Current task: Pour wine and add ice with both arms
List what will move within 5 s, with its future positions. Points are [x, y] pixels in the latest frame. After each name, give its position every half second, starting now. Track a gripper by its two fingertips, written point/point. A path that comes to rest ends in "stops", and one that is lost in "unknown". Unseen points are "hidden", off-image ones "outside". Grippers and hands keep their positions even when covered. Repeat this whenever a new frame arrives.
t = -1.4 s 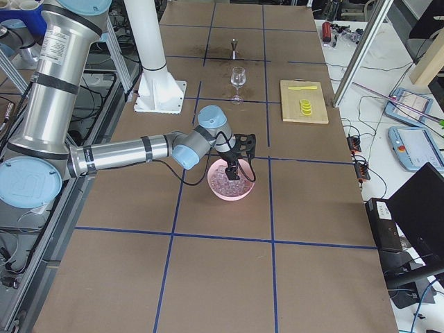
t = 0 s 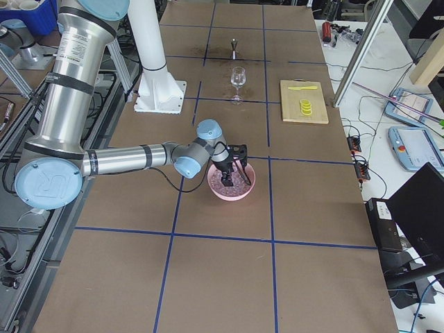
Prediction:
clear ice cube: [227, 185] [226, 183] [228, 178] [231, 170] [239, 132] [245, 100] [242, 88] [239, 75] [238, 71] [238, 76] [238, 81]
robot's right gripper: [232, 173]/[231, 186] [230, 176]/[230, 186] [232, 175]/[232, 179] [238, 152]/[238, 156] [246, 124]/[246, 128] [245, 90]/[245, 93] [242, 71]/[242, 73] [240, 66]/[240, 68] [237, 68]/[237, 70] [237, 67]/[237, 73] [244, 65]/[243, 77]

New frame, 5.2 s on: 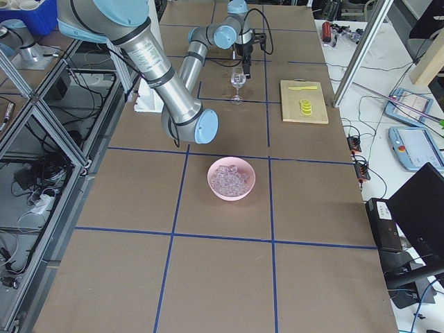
robot's right gripper: [250, 70]/[250, 81] [268, 95]/[273, 108] [270, 143]/[280, 159] [241, 196]/[249, 217] [214, 225]/[216, 250] [213, 227]/[215, 253] [216, 225]/[217, 251] [220, 224]/[220, 249] [216, 225]/[215, 251] [216, 226]/[215, 252] [219, 221]/[218, 247]

